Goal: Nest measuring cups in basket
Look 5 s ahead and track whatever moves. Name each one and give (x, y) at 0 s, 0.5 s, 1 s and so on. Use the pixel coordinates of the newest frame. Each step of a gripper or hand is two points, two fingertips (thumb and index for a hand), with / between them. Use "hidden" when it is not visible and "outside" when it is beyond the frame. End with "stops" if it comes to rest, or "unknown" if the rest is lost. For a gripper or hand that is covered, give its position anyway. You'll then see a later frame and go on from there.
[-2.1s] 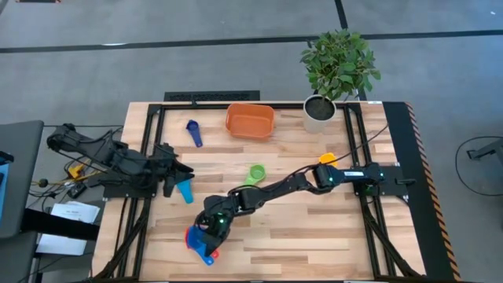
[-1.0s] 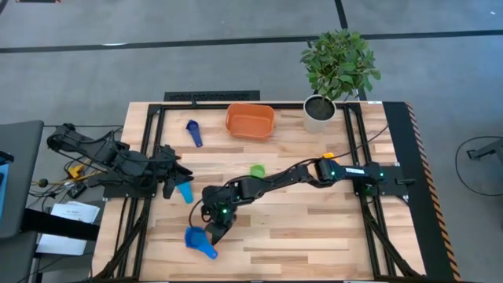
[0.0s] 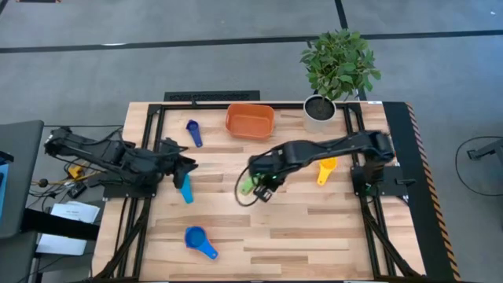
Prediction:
yellow measuring cup: (326, 167) (326, 167) (326, 167) (326, 167) (322, 167) (309, 168) (277, 187) (241, 209) (211, 223) (199, 234) (199, 235)
robot's left gripper: (196, 161)/(198, 165) (204, 160)/(206, 163) (209, 158)/(212, 161) (211, 155)/(214, 158) (211, 157)/(214, 159) (210, 165)/(213, 168) (203, 163)/(206, 167) (189, 162)/(192, 166) (181, 164)/(183, 168) stops
robot's right gripper: (267, 188)/(269, 185) (297, 175)/(300, 174) (325, 165)/(331, 164) (332, 159)/(339, 157) (333, 159)/(336, 158) (319, 161)/(320, 161) (283, 174)/(283, 174) (244, 196)/(244, 196) (209, 210)/(209, 210) (199, 219)/(199, 219) (195, 222)/(195, 222)

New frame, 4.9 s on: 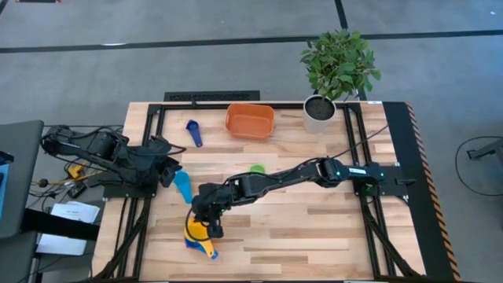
robot's left gripper: (180, 163)/(183, 167) (181, 159)/(183, 162) (182, 158)/(184, 162) (184, 160)/(187, 164) (186, 160)/(189, 164) (187, 160)/(190, 164) (187, 160)/(190, 164) (187, 161)/(190, 165) (182, 185)/(183, 189) (181, 187)/(183, 192) (181, 188)/(182, 193)
robot's right gripper: (194, 223)/(194, 222) (190, 220)/(190, 219) (193, 222)/(193, 221) (196, 223)/(195, 223) (194, 224)/(194, 224) (196, 226)/(195, 225) (196, 228)/(195, 224) (195, 222)/(195, 216) (216, 213)/(216, 210) (216, 221)/(216, 220) (214, 229)/(214, 228)

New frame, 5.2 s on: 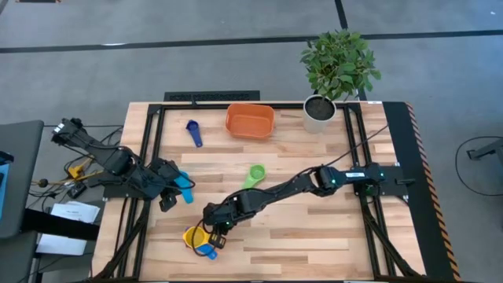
robot's left gripper: (181, 188)/(182, 193) (181, 188)/(182, 193) (173, 202)/(173, 207) (169, 223)/(169, 228) (178, 256)/(179, 261) (188, 261)/(189, 266) (197, 255)/(199, 260) (199, 256)/(201, 260) stops
robot's right gripper: (215, 231)/(215, 231) (216, 245)/(216, 244) (215, 240)/(216, 240) (221, 246)/(221, 245) (222, 244)/(222, 243) (220, 241)/(220, 241) (220, 239)/(220, 239) (216, 241)/(216, 240) (215, 240)/(215, 240) (212, 239)/(212, 239) (219, 234)/(219, 234)

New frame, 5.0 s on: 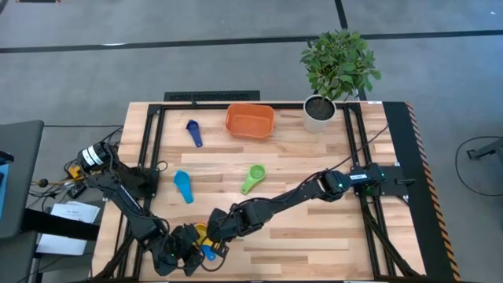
human hand: outside outside outside outside outside outside outside outside outside (116, 8)/(112, 13) (164, 19)/(161, 25)
robot's left gripper: (201, 254)/(203, 258) (203, 252)/(205, 256) (200, 255)/(202, 259) (190, 244)/(192, 249) (186, 220)/(187, 224) (181, 196)/(181, 201) (178, 189)/(179, 194) (180, 179)/(181, 183) (182, 170)/(184, 173) (183, 173)/(186, 176) (185, 173)/(188, 176)
robot's right gripper: (219, 234)/(219, 234) (212, 248)/(212, 248) (222, 243)/(222, 242) (221, 238)/(221, 238) (232, 201)/(232, 200) (251, 177)/(251, 177) (258, 176)/(264, 173) (252, 160)/(259, 156) (246, 141)/(251, 136) (257, 154)/(259, 153) (264, 164)/(267, 163)

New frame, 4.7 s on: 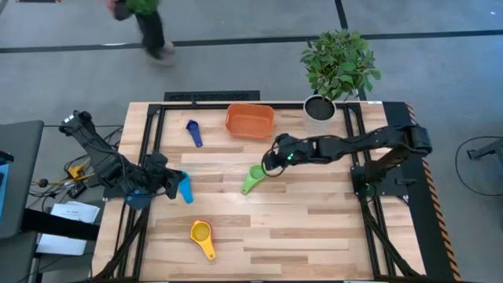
green measuring cup: (254, 178) (253, 178) (252, 179) (253, 179) (247, 194) (248, 197) (247, 197) (245, 198) (237, 195) (226, 189) (228, 196)
human hand: (116, 8)/(112, 13) (196, 27)/(193, 32) (270, 37)/(266, 43) (341, 31)/(336, 35) (413, 129)/(406, 133) (432, 172)/(424, 173) outside outside outside outside outside
robot's right gripper: (261, 159)/(265, 158) (268, 165)/(272, 164) (264, 169)/(272, 168) (259, 174)/(264, 173) (253, 179)/(257, 178) (251, 188)/(255, 183) (251, 200)/(254, 196) (262, 203)/(265, 199) (235, 209)/(238, 206) (226, 188)/(229, 186) (230, 189)/(233, 186)

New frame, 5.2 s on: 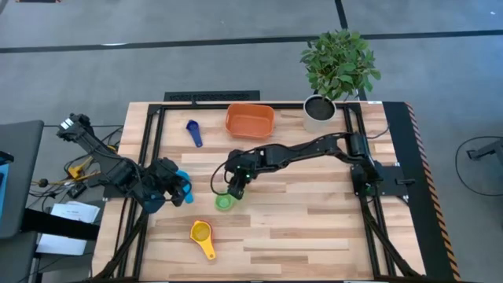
green measuring cup: (229, 199) (229, 200) (227, 203) (220, 203) (209, 206) (205, 210) (194, 230) (198, 239) (198, 244) stops
robot's left gripper: (186, 179)/(189, 183) (186, 178)/(190, 182) (187, 178)/(190, 182) (186, 180)/(189, 184) (180, 179)/(183, 182) (179, 177)/(182, 180) (177, 178)/(179, 182) (176, 181)/(178, 184) (176, 180)/(178, 184) (177, 182)/(179, 185) (167, 215)/(167, 219)
robot's right gripper: (228, 187)/(230, 183) (226, 194)/(229, 185) (228, 192)/(232, 186) (225, 187)/(225, 186) (206, 189)/(206, 189) (208, 192)/(208, 192) (194, 213)/(194, 213) (197, 226)/(196, 225) (199, 231)/(199, 229) (197, 225)/(197, 219) (199, 198)/(202, 193)

